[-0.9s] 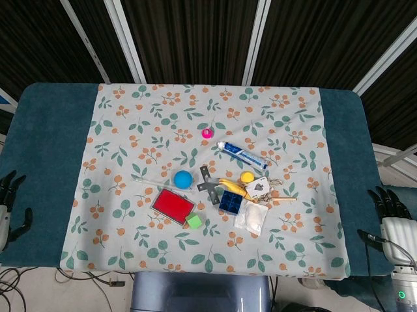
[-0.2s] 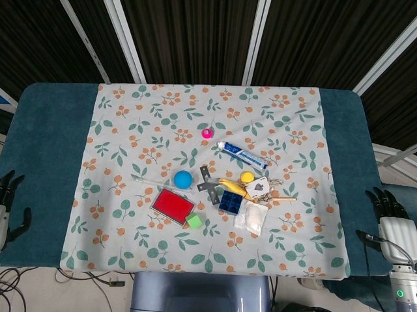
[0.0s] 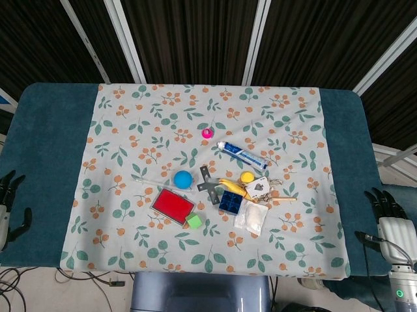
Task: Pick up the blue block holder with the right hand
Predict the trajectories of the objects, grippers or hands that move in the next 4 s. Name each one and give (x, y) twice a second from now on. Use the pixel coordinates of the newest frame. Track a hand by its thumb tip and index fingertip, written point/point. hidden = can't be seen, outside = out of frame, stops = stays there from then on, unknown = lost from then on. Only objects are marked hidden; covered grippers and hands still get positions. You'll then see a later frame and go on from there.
blue block holder: (231, 202) (231, 202) (231, 202) (231, 202) (231, 202) (230, 203) (229, 207) (230, 204) (233, 193)
right robot hand: (355, 232)/(364, 192) (338, 235)/(343, 192) (280, 218)/(271, 177) (244, 219)/(232, 185) (232, 213)/(223, 186) (229, 216)/(220, 190) (227, 218)/(218, 193) (228, 217)/(220, 191) (233, 207)/(226, 179)

